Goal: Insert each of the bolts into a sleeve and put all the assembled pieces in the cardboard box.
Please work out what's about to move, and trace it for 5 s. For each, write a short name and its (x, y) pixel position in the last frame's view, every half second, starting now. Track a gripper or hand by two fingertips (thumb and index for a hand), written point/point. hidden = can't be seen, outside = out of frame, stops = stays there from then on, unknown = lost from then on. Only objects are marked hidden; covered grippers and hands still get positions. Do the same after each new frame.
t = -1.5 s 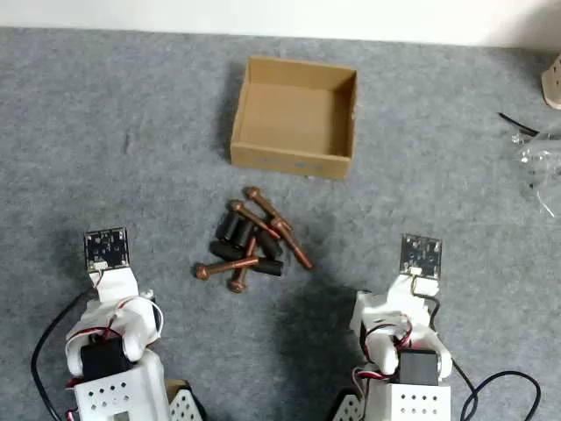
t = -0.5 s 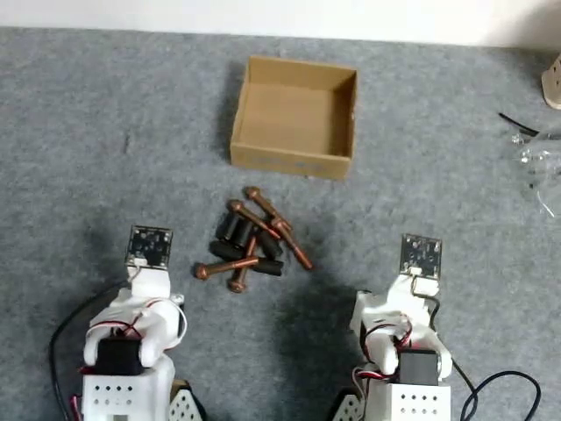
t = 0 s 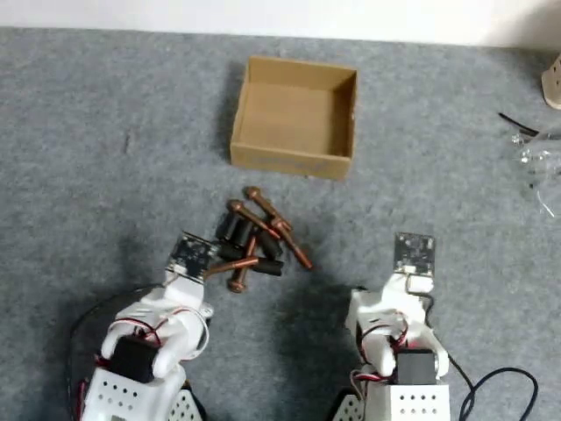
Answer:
left gripper: (179, 310)/(186, 313) (181, 311)/(188, 314) (184, 312)/(191, 315) (184, 312)/(191, 315) (184, 312)/(191, 315) (134, 252)/(141, 254) (101, 205)/(109, 206) (133, 196)/(140, 196) (138, 218)/(145, 218) (140, 226)/(147, 226) (140, 226)/(147, 226)
right gripper: (358, 289)/(365, 289) (341, 293)/(348, 292) (323, 297)/(330, 295) (323, 297)/(330, 295) (323, 297)/(330, 295) (326, 296)/(333, 294) (326, 296)/(333, 294) (330, 294)/(337, 292) (352, 283)/(359, 282) (345, 259)/(352, 257) (317, 247)/(327, 243)

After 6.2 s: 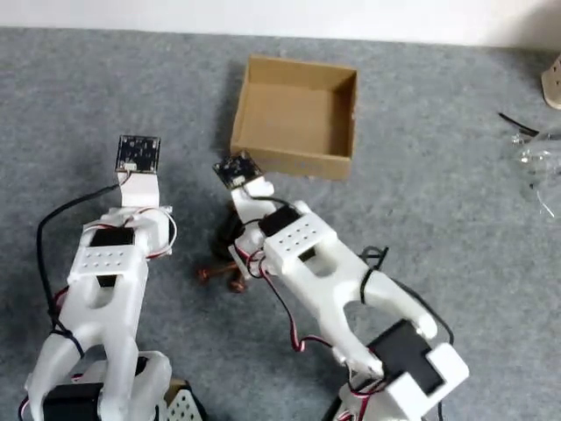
black sleeve: hidden hidden (266, 271) (266, 272) hidden hidden (268, 275) (268, 275) (268, 276) (267, 282) (267, 282)
right gripper: (250, 253)/(269, 242) (250, 253)/(271, 241) (248, 252)/(271, 239) (247, 251)/(269, 237) (246, 258)/(267, 241) (251, 265)/(272, 246) (261, 259)/(280, 245) (257, 252)/(280, 240) (263, 248)/(280, 240) (278, 243)/(295, 236) (313, 235)/(331, 231)

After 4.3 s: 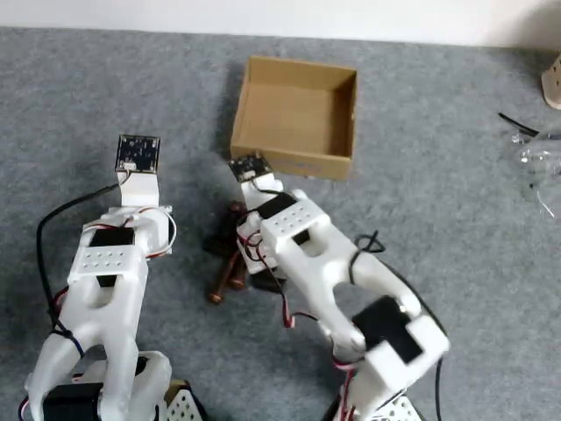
black sleeve: hidden hidden (345, 231) (359, 252) (364, 258) (363, 254) (363, 251) stops
left gripper: (140, 227)/(147, 227) (140, 227)/(147, 227) (141, 228)/(148, 228) (158, 230)/(165, 231) (178, 228)/(186, 229) (222, 222)/(230, 222) (252, 224)/(265, 222) (265, 232)/(285, 228) (267, 231)/(290, 227) (267, 229)/(292, 224) (273, 231)/(294, 225)
right gripper: (265, 248)/(281, 240) (298, 234)/(316, 229) (337, 235)/(355, 234) (350, 256)/(369, 255) (354, 262)/(373, 261) (353, 258)/(373, 258) (354, 256)/(373, 255) stops

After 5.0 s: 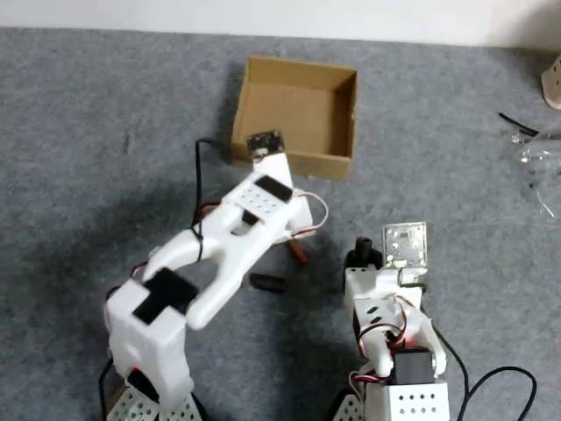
copper bolt: (288, 237) (285, 239) (280, 237) (289, 198) (274, 175) (238, 208) (214, 248) (184, 223) (163, 203) (157, 205) (155, 199)
black sleeve: (364, 249) (364, 249) (364, 249) (364, 249) (364, 249) (364, 249) (364, 249) (364, 249) (364, 249) (337, 245) (295, 240)
left gripper: (273, 231)/(294, 225) (272, 231)/(286, 223) (273, 226)/(285, 223) (283, 184)/(294, 184) (268, 159)/(279, 160) (232, 200)/(244, 202) (208, 255)/(220, 257) (180, 232)/(192, 232) (161, 209)/(173, 208) (157, 212)/(168, 209) (154, 205)/(166, 202)
right gripper: (354, 253)/(373, 253) (354, 253)/(373, 253) (354, 253)/(373, 253) (354, 253)/(373, 253) (354, 253)/(373, 253) (354, 253)/(373, 253) (354, 253)/(373, 253) (354, 253)/(373, 253) (354, 253)/(373, 253) (328, 249)/(347, 245) (285, 244)/(303, 235)

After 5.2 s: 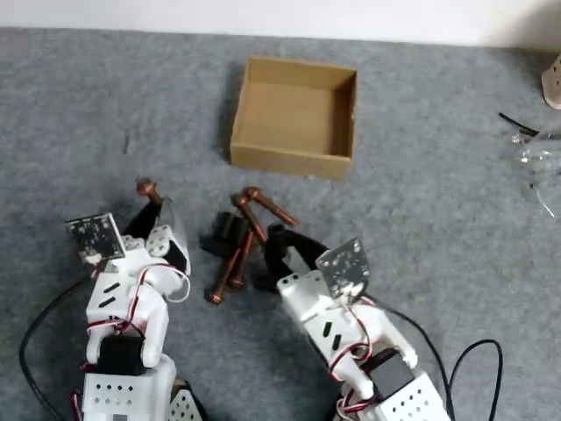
copper bolt: (154, 196) (176, 181) (200, 188) (222, 198) (240, 209) (252, 226) (261, 249) (265, 248) (279, 238) (301, 225) (329, 218)
black sleeve: (278, 239) (258, 246) (255, 247) (256, 248) (257, 248) (259, 246) (260, 246) (263, 244) (278, 234) (300, 222) (328, 215)
left gripper: (153, 201)/(165, 197) (175, 186)/(188, 183) (198, 193)/(212, 190) (220, 202)/(233, 200) (236, 213)/(250, 210) (241, 223)/(262, 220) (223, 215)/(269, 213) (193, 204)/(224, 199) (175, 201)/(181, 202) (179, 201)/(184, 202) (174, 191)/(180, 192)
right gripper: (268, 243)/(286, 232) (249, 249)/(266, 237) (247, 249)/(263, 237) (247, 250)/(264, 237) (248, 249)/(265, 237) (251, 248)/(266, 236) (251, 248)/(267, 236) (254, 246)/(271, 233) (268, 237)/(285, 225) (290, 224)/(308, 214) (318, 215)/(337, 209)

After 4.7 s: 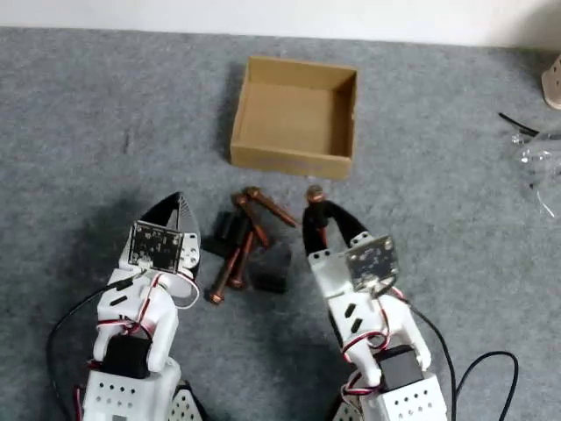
copper bolt: (319, 216) (335, 219) (330, 187) (312, 130) (331, 132) hidden hidden hidden (344, 138) stops
black sleeve: (318, 212) (334, 217) (330, 186) (310, 124) hidden hidden hidden hidden (344, 127) stops
left gripper: (178, 193)/(183, 194) (172, 190)/(177, 191) (172, 190)/(177, 191) (172, 190)/(177, 191) (174, 190)/(179, 191) (174, 190)/(179, 191) (174, 190)/(179, 191) (172, 190)/(177, 191) (162, 189)/(168, 190) (155, 187)/(161, 188) (154, 187)/(160, 188)
right gripper: (309, 213)/(328, 206) (324, 217)/(344, 210) (320, 190)/(339, 184) (304, 131)/(322, 125) (323, 122)/(341, 118) (326, 127)/(353, 122) (316, 117)/(344, 112) (299, 120)/(326, 113) (248, 179)/(270, 163) (246, 242)/(266, 225) (256, 281)/(273, 264)
human hand: outside outside outside outside (444, 409)/(465, 414) (430, 416)/(439, 412) outside outside outside outside outside

